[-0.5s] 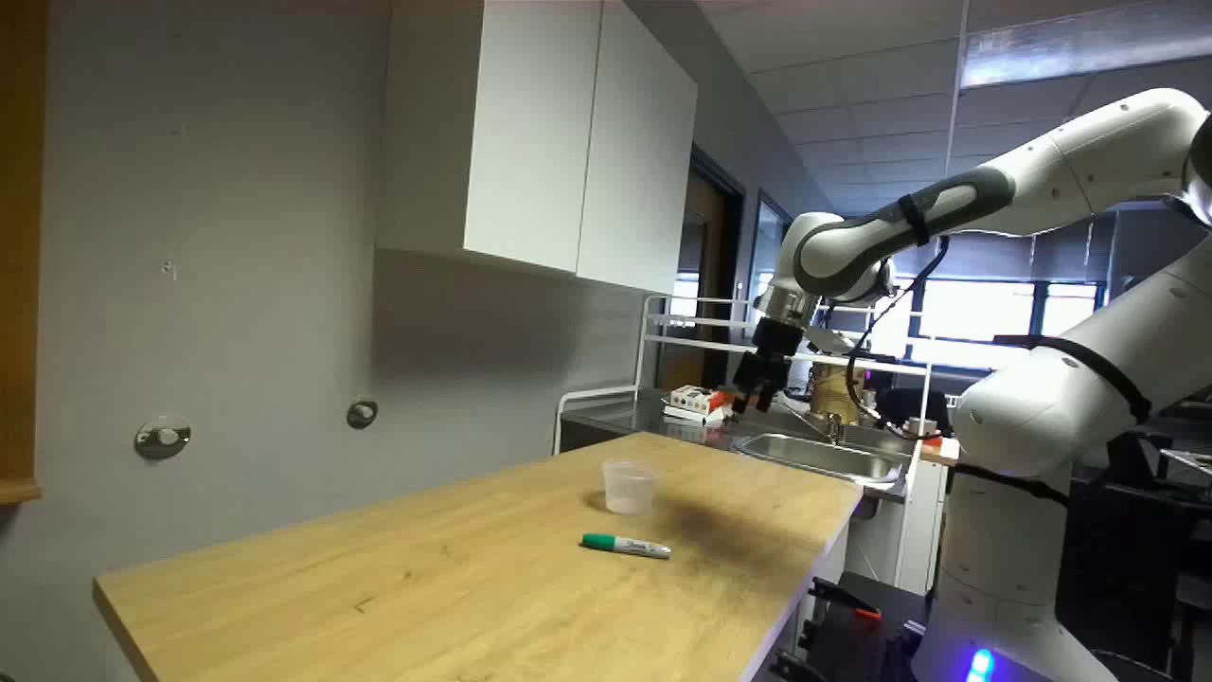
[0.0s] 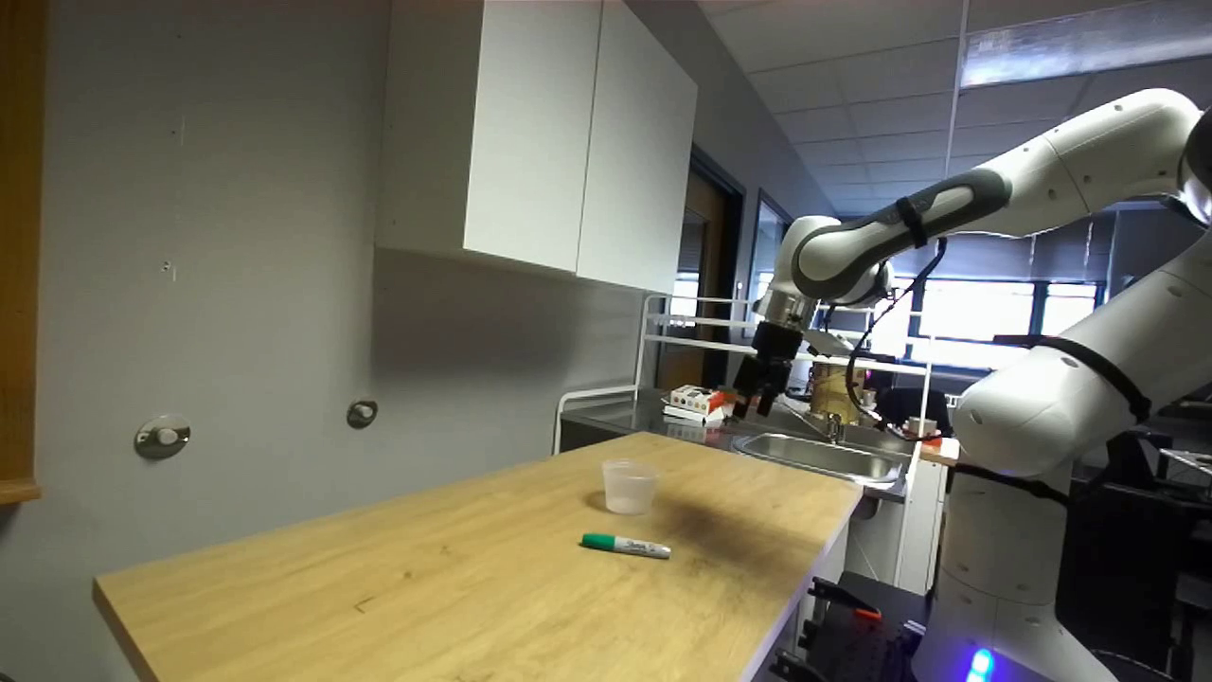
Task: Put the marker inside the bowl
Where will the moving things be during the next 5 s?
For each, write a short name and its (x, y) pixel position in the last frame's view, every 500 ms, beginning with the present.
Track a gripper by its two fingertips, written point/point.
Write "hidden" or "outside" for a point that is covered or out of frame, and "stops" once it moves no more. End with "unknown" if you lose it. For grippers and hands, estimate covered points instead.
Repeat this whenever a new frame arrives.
green-capped marker: (625, 546) (625, 546) (625, 546) (625, 546) (625, 546) (625, 546) (625, 546) (626, 544) (625, 530) (620, 486) (616, 405)
gripper: (761, 414)/(739, 416) (761, 414)/(739, 416) (752, 412)/(731, 416) (711, 428)/(695, 437) (669, 461)/(658, 478) (645, 483)/(634, 502) (630, 514)/(618, 535) (619, 538)/(609, 552) (614, 531)/(611, 536) (607, 482)/(604, 487) (602, 397)/(598, 400)

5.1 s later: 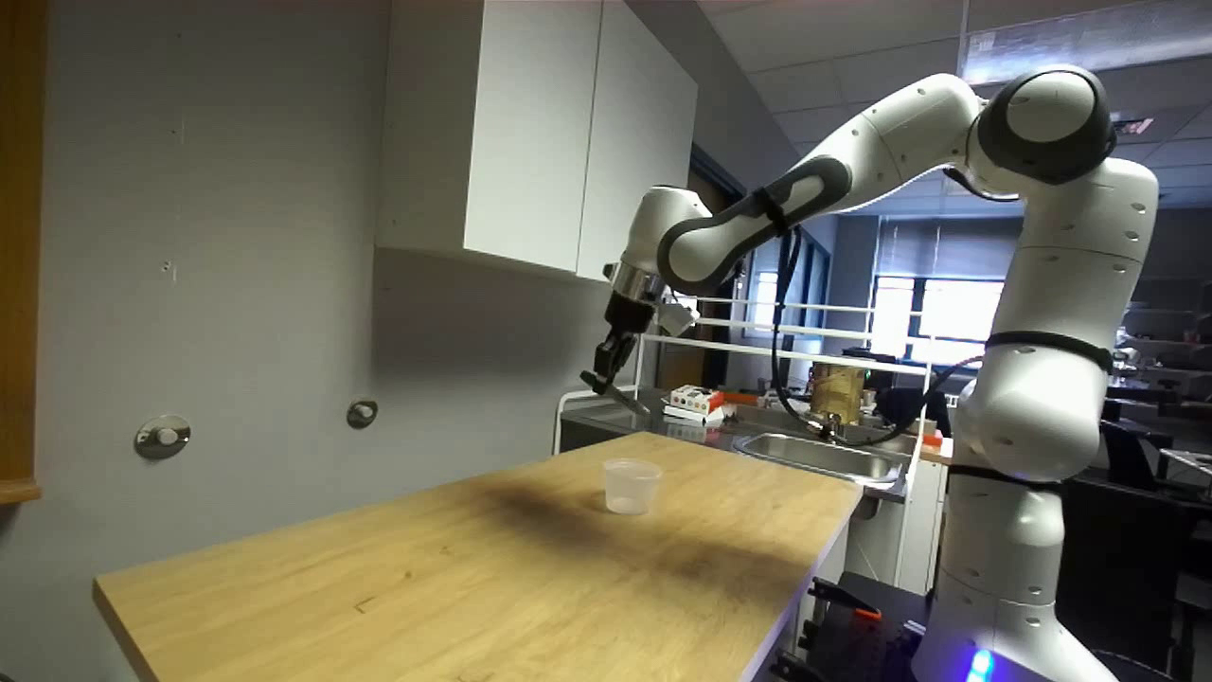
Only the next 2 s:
green-capped marker: (615, 394) (614, 410) (612, 426) (619, 455) (625, 477)
gripper: (604, 388)/(599, 392) (608, 376)/(603, 378) (603, 415)/(598, 418) (603, 443)/(599, 445) (610, 440)/(598, 446)

